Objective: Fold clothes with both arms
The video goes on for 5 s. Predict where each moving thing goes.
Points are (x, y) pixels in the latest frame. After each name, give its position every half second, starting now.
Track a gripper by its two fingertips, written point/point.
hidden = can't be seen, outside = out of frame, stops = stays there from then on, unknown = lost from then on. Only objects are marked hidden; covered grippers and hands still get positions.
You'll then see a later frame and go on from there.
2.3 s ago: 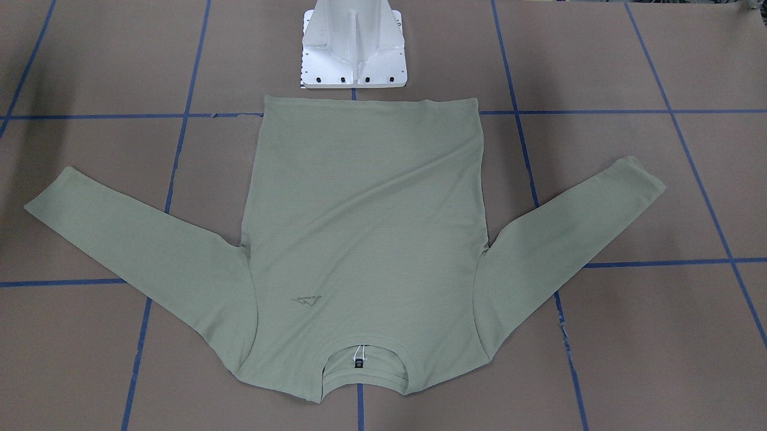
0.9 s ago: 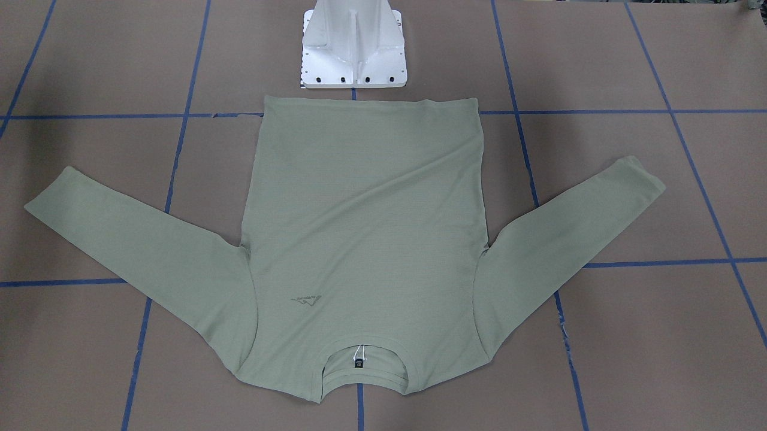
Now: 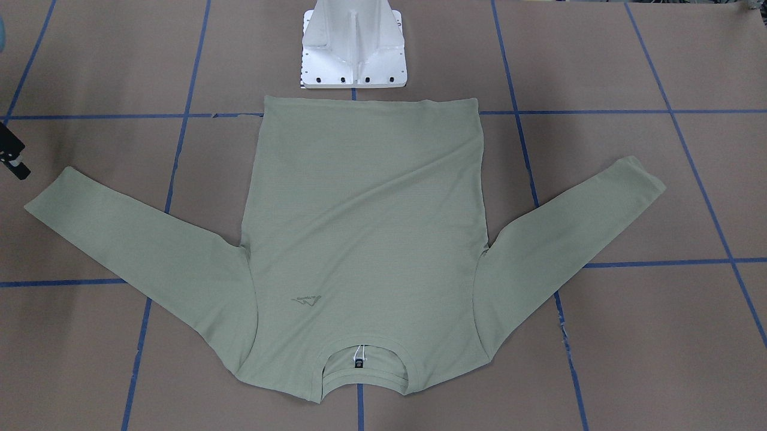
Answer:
green long-sleeved shirt: (357, 244) (357, 244) (357, 244) (357, 244) (357, 244) (357, 244) (357, 244) (358, 244) (367, 245) (384, 245) (390, 245)
robot's right gripper: (25, 180)/outside (42, 199)/(11, 203) (43, 216)/(15, 219) (47, 216)/(19, 219) (48, 211)/(20, 214) (48, 208)/(26, 211) (40, 206)/(39, 206) (53, 188)/(52, 188) (93, 193)/(92, 193) (221, 202)/(220, 201) (394, 240)/(392, 239)

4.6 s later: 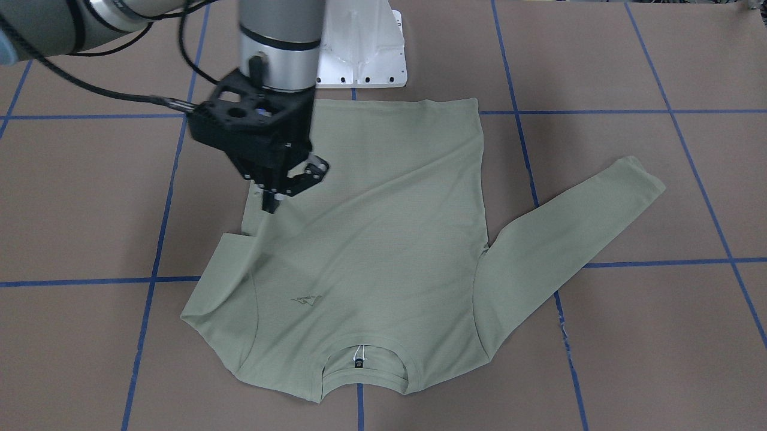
robot's left gripper: outside outside outside outside outside outside outside/(740, 126) (748, 152)/(706, 135) (685, 161)/(644, 145) (654, 164)/(617, 150) (650, 167)/(618, 155)
robot's right gripper: (268, 210)/(266, 209) (417, 239)/(415, 239) (444, 221)/(443, 221) (465, 232)/(461, 231) (501, 242)/(452, 229) (436, 274)/(376, 265) (281, 250)/(218, 257) (117, 198)/(55, 216) (62, 180)/outside stops

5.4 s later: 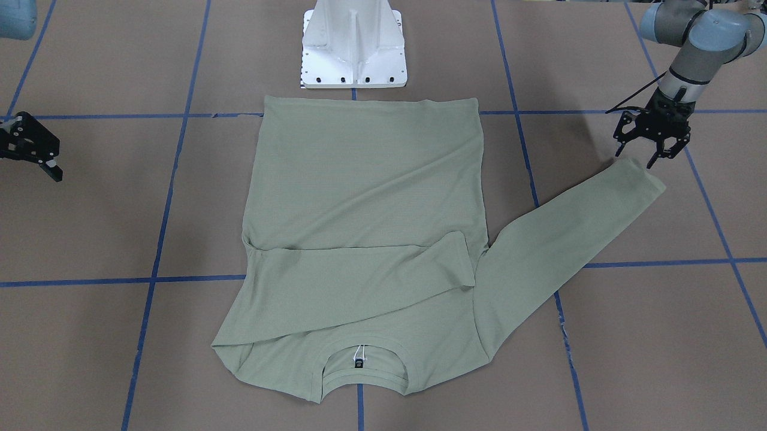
green long-sleeved shirt: (391, 245) (391, 245) (391, 245) (388, 246) (380, 248) (373, 249) (368, 250) stops
robot's left gripper: (645, 168)/(616, 157) (636, 170)/(615, 161) (627, 164)/(626, 163) (639, 178)/(638, 177) (598, 232)/(597, 232) (497, 270)/(495, 270) (368, 265)/(367, 264) (306, 245)/(305, 245) (286, 231)/(267, 217) (317, 231)/(278, 202) (425, 244)/(383, 216)
robot's right gripper: (59, 179)/outside (59, 180)/outside (60, 179)/outside (60, 178)/outside (60, 178)/outside (60, 178)/outside (60, 178)/outside (59, 179)/outside (58, 179)/outside (81, 179)/(17, 199) (177, 185)/(119, 203)

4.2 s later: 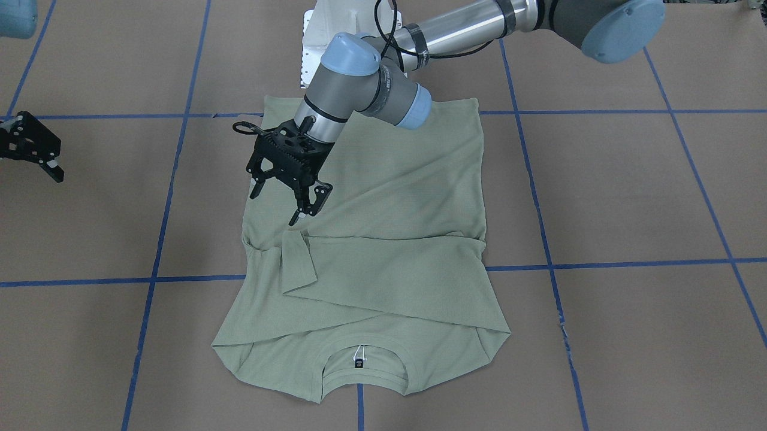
robot's left gripper: (289, 226)/(257, 203) (357, 243)/(317, 214) (467, 230)/(422, 204) (537, 202)/(490, 176) (552, 199)/(505, 171) (553, 199)/(507, 172) (553, 200)/(507, 173) (553, 200)/(506, 173) (552, 200)/(506, 173) (552, 201)/(505, 174) (556, 196)/(509, 171)
robot's right gripper: (61, 180)/outside (113, 178)/(51, 200) (222, 194)/(167, 208) (310, 236)/(259, 243) (328, 241)/(287, 247) (319, 237)/(297, 243) (307, 241)/(293, 245) (289, 250)/(288, 250) (258, 251)/(258, 251) (261, 248)/(242, 252) (297, 228)/(250, 239)

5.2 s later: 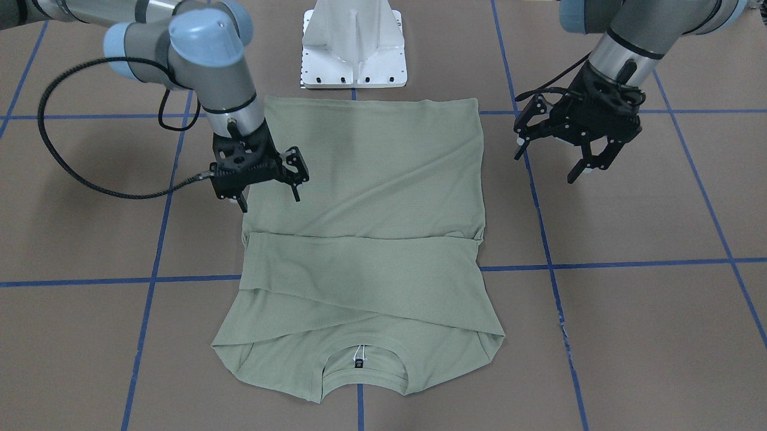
robot's left gripper: (566, 180)/(518, 159) (549, 128)/(508, 113) (499, 106)/(474, 102) (482, 106)/(461, 106) (480, 107)/(460, 106) (479, 105)/(461, 104) (478, 104)/(460, 103) (477, 104)/(460, 103) (474, 105)/(461, 104) (469, 105)/(465, 105) (461, 94)/(460, 94)
robot's right gripper: (296, 199)/(249, 209) (300, 127)/(257, 134) (311, 92)/(273, 97) (313, 89)/(276, 93) (313, 89)/(276, 94) (312, 90)/(275, 95) (312, 91)/(274, 96) (311, 92)/(274, 97) (311, 94)/(274, 98) (309, 101)/(272, 103) (306, 105)/(277, 102)

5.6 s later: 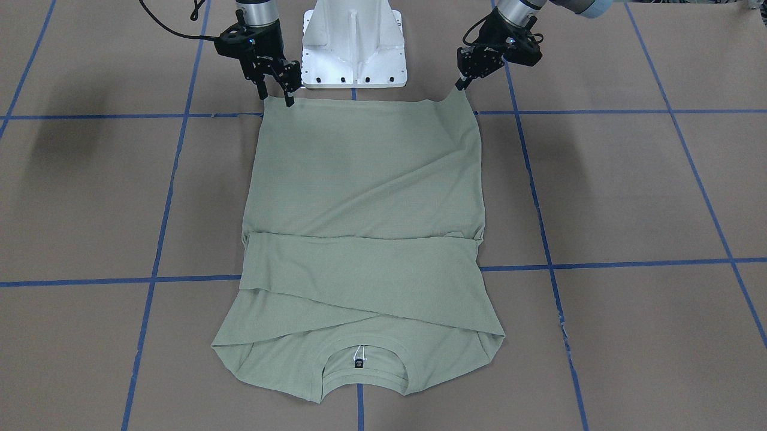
green long-sleeved shirt: (363, 249) (363, 249) (363, 249) (362, 244) (360, 240) (360, 216) (361, 182) (363, 202) (365, 226) (368, 237) (372, 238)
robot's left gripper: (458, 90)/(457, 90) (459, 91)/(458, 90) (459, 91)/(458, 91) (459, 91)/(458, 90) (456, 81)/(456, 81) outside (453, 8)/(452, 7) (466, 84)/(464, 84) (475, 131)/(473, 131) (488, 183)/(487, 183) (499, 250)/(498, 250)
robot's right gripper: (289, 107)/(266, 101) (285, 108)/(259, 101) (284, 108)/(261, 102) (280, 108)/(269, 105) (268, 100)/(267, 100) (242, 38)/(240, 37) (242, 39)/(240, 39) (265, 119)/(263, 118) (261, 155)/(259, 154) (259, 194)/(257, 193) (258, 256)/(256, 255)

